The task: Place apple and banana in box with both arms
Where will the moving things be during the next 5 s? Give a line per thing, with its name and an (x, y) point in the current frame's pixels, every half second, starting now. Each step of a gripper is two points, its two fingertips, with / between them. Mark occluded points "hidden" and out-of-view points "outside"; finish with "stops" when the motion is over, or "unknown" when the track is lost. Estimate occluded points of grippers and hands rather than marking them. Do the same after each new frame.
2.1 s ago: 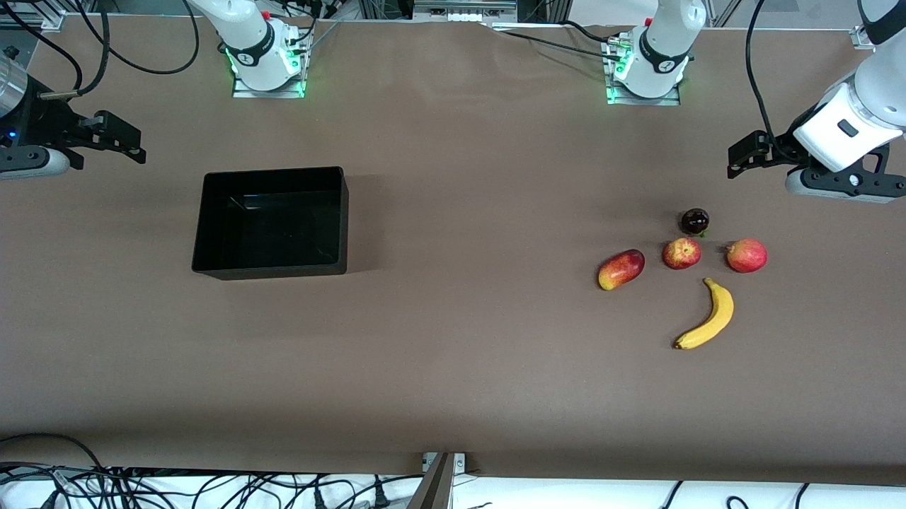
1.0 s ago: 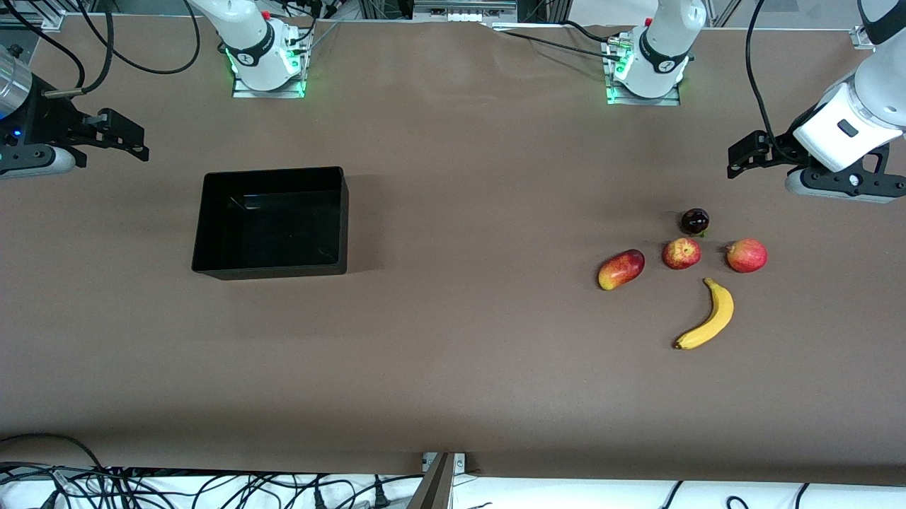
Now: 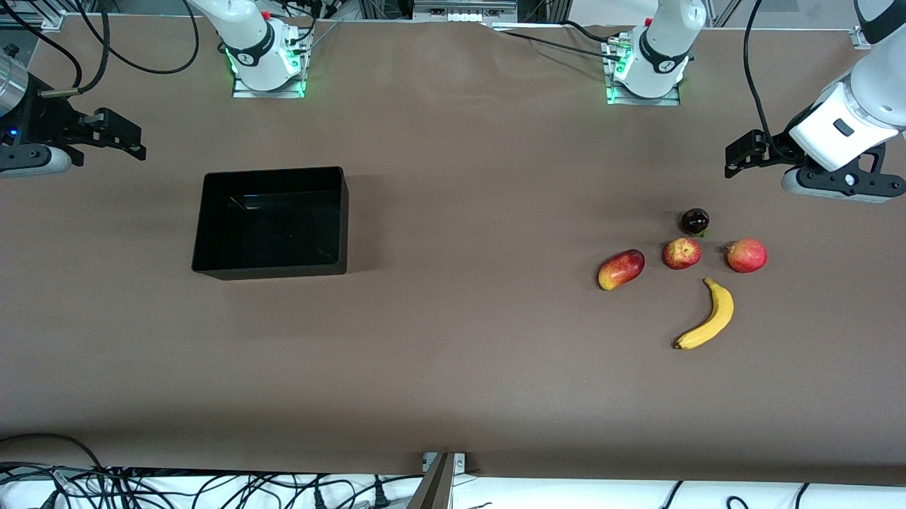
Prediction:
black box: (270, 223) (270, 223) (270, 223) (270, 223) (270, 223) (270, 223) (270, 223) (270, 223) (269, 225) (278, 230) (362, 228)
robot's right gripper: (85, 160)/(141, 155) (81, 160)/(138, 155) (79, 159)/(135, 155) (72, 159)/(129, 154) (77, 167)/(131, 164) (150, 216)/(192, 215) (175, 226)/(214, 226) (188, 231)/(215, 231) (204, 230)/(206, 230) (208, 233)/(210, 233) (278, 235)/(280, 235)

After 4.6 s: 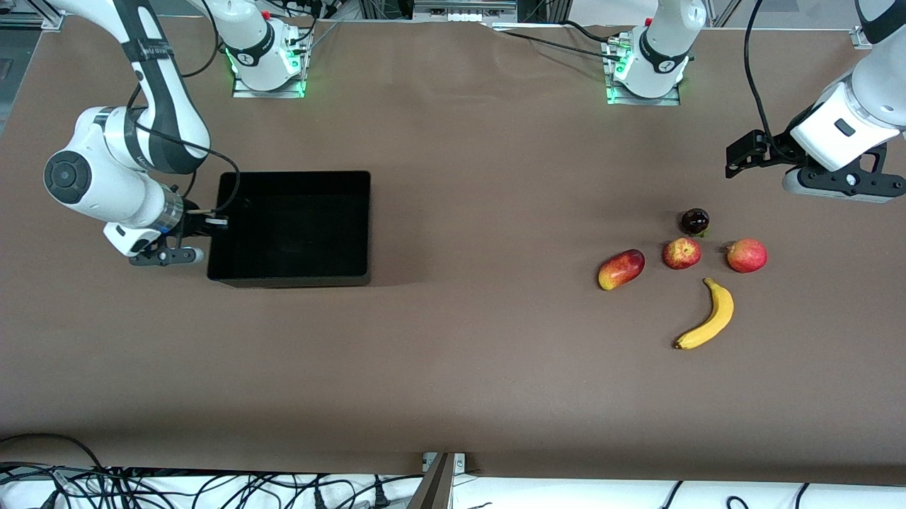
black box: (290, 229) (386, 228) (475, 226) (480, 228) (486, 229) stops
robot's left gripper: (729, 173)/(784, 179) (728, 173)/(783, 179) (728, 173)/(783, 179) (728, 173)/(783, 179) (727, 174)/(782, 180) (707, 207)/(757, 212) (683, 253)/(727, 260) (682, 259)/(725, 265) (671, 258)/(709, 263) (660, 254)/(693, 258) (653, 248)/(681, 254)
robot's right gripper: (219, 234)/(222, 234) (312, 230)/(314, 230) (405, 230)/(407, 230) (420, 234)/(425, 234) (376, 242)/(412, 245) (226, 204)/(276, 206) (105, 164)/(157, 164) (91, 154)/(147, 153) (93, 155)/(149, 154) (87, 157)/(144, 156) (88, 163)/(145, 162)

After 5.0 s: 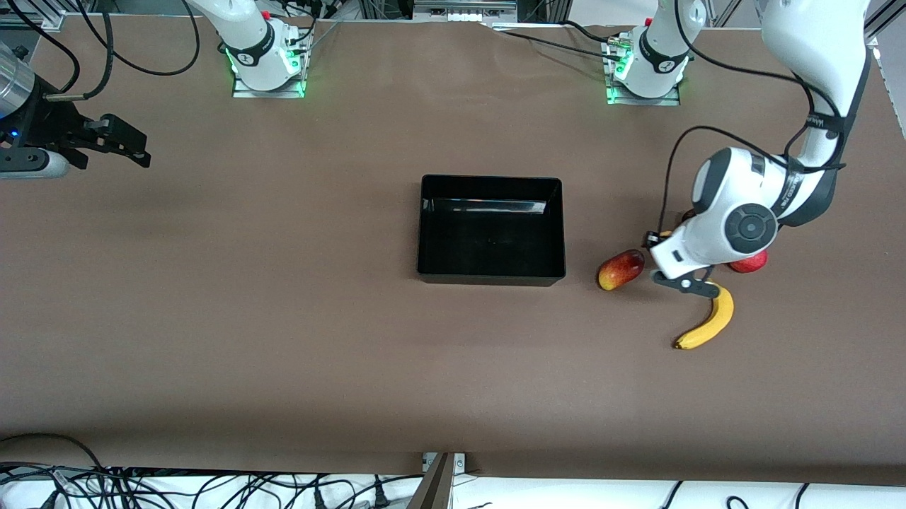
red-yellow apple: (670, 243) hidden hidden hidden hidden hidden (528, 228) stops
robot's left gripper: (649, 246)/(677, 254) (552, 217)/(581, 225) (504, 215)/(531, 219) (505, 224)/(531, 228) (509, 230)/(534, 235) (513, 231)/(549, 237) (593, 253)/(638, 249) (670, 270)/(712, 279) (703, 307)/(740, 333) (696, 307)/(722, 330) (706, 319)/(717, 329)

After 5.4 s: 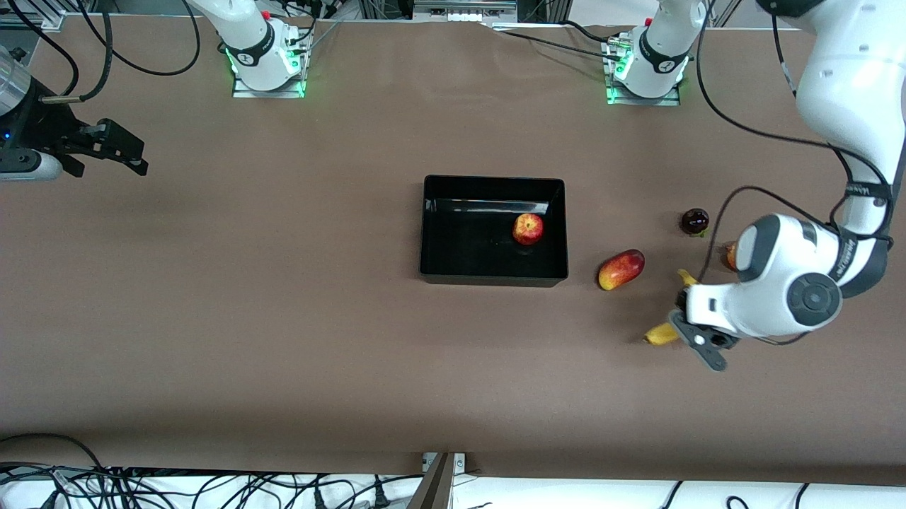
yellow banana: (684, 310) (582, 258) (486, 212) (469, 224) stops
robot's left gripper: (678, 313)/(688, 325) (571, 262)/(585, 268) (484, 213)/(499, 215) (469, 224)/(482, 226) (464, 228)/(488, 231) (534, 245)/(580, 242) (653, 237)/(707, 236) (747, 201)/(806, 199) (734, 177)/(791, 178) (743, 188)/(802, 188) (745, 190)/(803, 190)

